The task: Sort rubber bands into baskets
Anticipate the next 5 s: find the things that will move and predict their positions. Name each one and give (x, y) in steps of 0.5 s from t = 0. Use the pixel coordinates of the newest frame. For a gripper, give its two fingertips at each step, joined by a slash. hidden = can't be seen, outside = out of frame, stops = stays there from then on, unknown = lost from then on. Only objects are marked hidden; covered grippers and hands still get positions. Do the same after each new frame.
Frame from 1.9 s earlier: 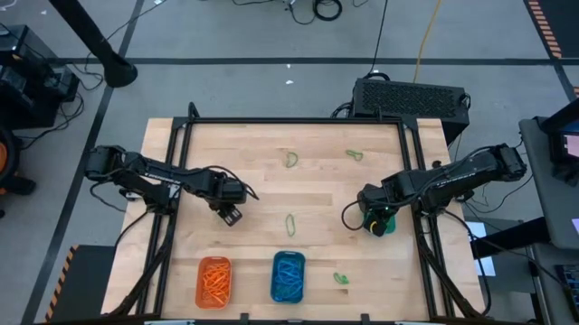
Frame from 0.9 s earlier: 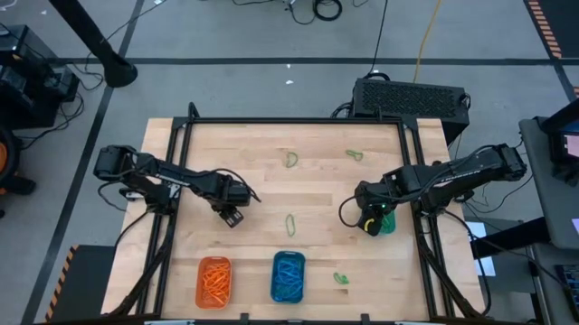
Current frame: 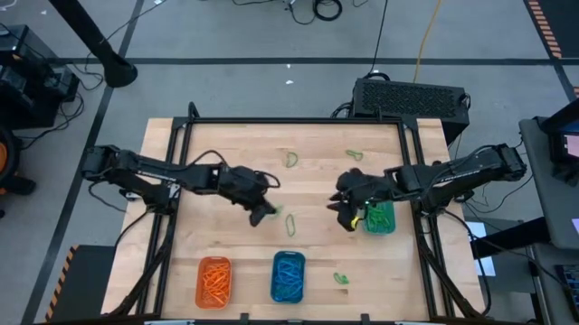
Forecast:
green rubber band: (274, 212) (290, 211) (292, 213) (291, 214) (303, 212) hidden hidden hidden hidden (376, 215) (376, 215)
robot's left gripper: (273, 212)/(273, 212) (291, 211)/(291, 211) (291, 213)/(291, 213) (291, 213)/(291, 213) (292, 208)/(292, 210) (282, 201)/(285, 208) (282, 198)/(285, 204) (282, 198)/(285, 205) (282, 198)/(285, 205) (282, 199)/(284, 206) (281, 202)/(283, 209)
robot's right gripper: (329, 208)/(331, 201) (298, 204)/(298, 195) (293, 208)/(293, 199) (291, 212)/(290, 204) (292, 204)/(292, 204) (344, 200)/(344, 200) (378, 206)/(379, 205) (382, 213)/(384, 209) (346, 239)/(346, 234) (343, 283)/(342, 277) (340, 285)/(340, 279)

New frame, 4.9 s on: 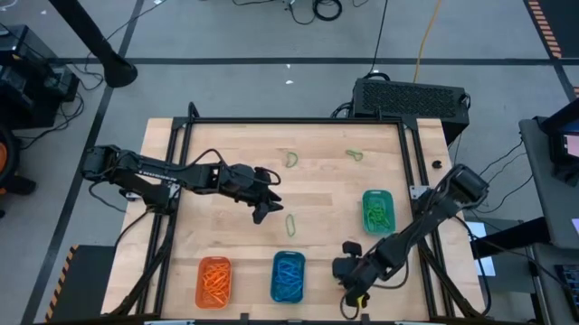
robot's left gripper: (281, 200)/(283, 208) (281, 204)/(282, 212) (281, 204)/(282, 212) (281, 204)/(282, 212) (281, 204)/(282, 212) (281, 205)/(282, 212) (269, 209)/(271, 216) (261, 213)/(263, 222) (249, 188)/(253, 196) stops
robot's right gripper: (340, 284)/(339, 277) (347, 283)/(348, 278) (347, 266)/(347, 266) (368, 225)/(368, 225) (380, 214)/(380, 214) (379, 211)/(381, 206) (360, 201)/(363, 194) (318, 169)/(322, 163) (293, 162)/(296, 157) (295, 169)/(296, 163) (299, 161)/(299, 160)

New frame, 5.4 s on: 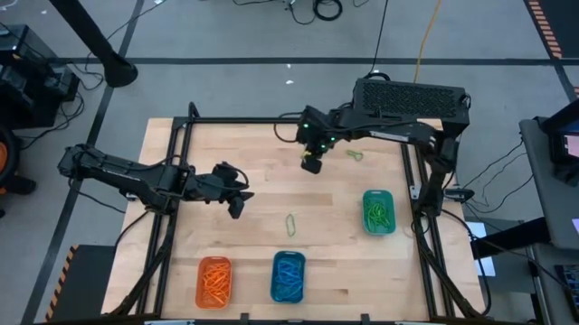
green rubber band: (305, 155) hidden hidden (372, 213) (378, 212) (378, 212) (378, 212) (378, 212) (378, 212) (378, 212) hidden
robot's left gripper: (249, 187)/(254, 194) (251, 186)/(256, 194) (270, 195)/(273, 204) (271, 200)/(273, 208) (271, 200)/(273, 208) (270, 200)/(273, 207) (270, 196)/(274, 202) (270, 191)/(274, 198) (270, 190)/(273, 198) (268, 190)/(268, 201) (269, 190)/(269, 201)
robot's right gripper: (305, 154)/(305, 154) (350, 189)/(350, 189) (378, 212)/(378, 212) (379, 210)/(383, 206) (363, 199)/(370, 193) (353, 166)/(359, 162) (351, 158)/(357, 154) (355, 161)/(355, 161) (352, 166)/(352, 166) (367, 196)/(367, 196) (378, 212)/(378, 212)

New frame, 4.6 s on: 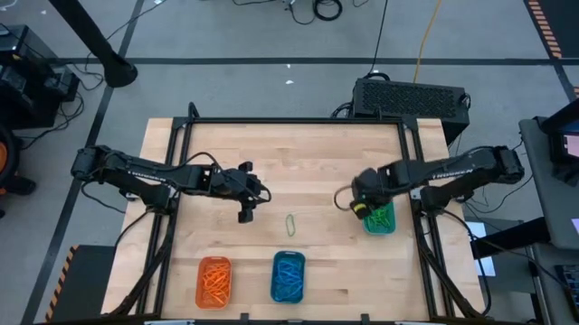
green rubber band: (290, 225) (290, 225) (290, 225) (290, 225) (290, 225) hidden hidden hidden hidden (371, 212) (372, 214)
robot's left gripper: (268, 190)/(268, 201) (269, 192)/(269, 202) (270, 204)/(271, 214) (270, 215)/(271, 226) (274, 218)/(275, 229) (271, 217)/(272, 227) (279, 216)/(280, 226) (292, 212)/(293, 223) (312, 203)/(313, 214) (320, 203)/(321, 214) (320, 202)/(321, 214)
robot's right gripper: (370, 202)/(370, 202) (377, 212)/(378, 212) (374, 219)/(378, 216) (322, 219)/(323, 214) (291, 216)/(291, 210) (291, 220)/(290, 215) (294, 221)/(294, 221) (317, 197)/(317, 197) (358, 198)/(358, 198) (378, 203)/(378, 203) (379, 204)/(379, 203)

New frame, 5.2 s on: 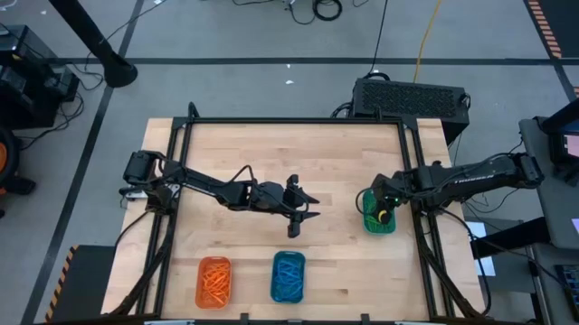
robot's left gripper: (320, 203)/(320, 214) (317, 202)/(318, 213) (306, 194)/(307, 206) (284, 184)/(284, 197) (251, 171)/(252, 183) (220, 164)/(221, 174) (220, 168)/(221, 176) (228, 177)/(229, 183) (229, 183)/(229, 190) stops
robot's right gripper: (378, 204)/(380, 202) (374, 201)/(376, 197) (358, 192)/(360, 188) (336, 178)/(336, 173) (327, 187)/(327, 182) (351, 180)/(351, 175) (361, 182)/(361, 178) (359, 192)/(359, 190) (359, 192)/(359, 190) (357, 198)/(357, 197) (357, 198)/(357, 197)

